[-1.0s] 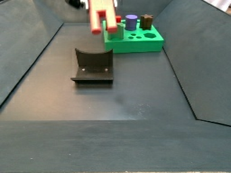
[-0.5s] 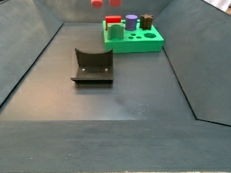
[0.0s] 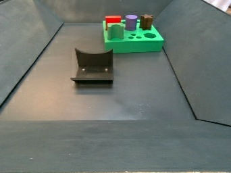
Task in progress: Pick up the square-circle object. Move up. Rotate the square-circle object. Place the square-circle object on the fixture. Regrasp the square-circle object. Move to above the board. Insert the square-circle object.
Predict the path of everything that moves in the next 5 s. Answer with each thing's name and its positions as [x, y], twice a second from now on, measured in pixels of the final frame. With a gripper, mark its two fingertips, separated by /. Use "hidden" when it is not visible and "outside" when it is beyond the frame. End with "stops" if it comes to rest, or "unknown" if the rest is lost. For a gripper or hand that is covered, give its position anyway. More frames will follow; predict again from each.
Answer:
red square-circle object: hidden hidden hidden hidden hidden hidden [140, 1] [140, 4] [143, 8] [144, 9] [143, 11]
gripper: outside outside outside outside outside outside outside [136, 1]/[144, 0] [137, 6]/[145, 5] [141, 8]/[148, 8] [138, 10]/[145, 9]

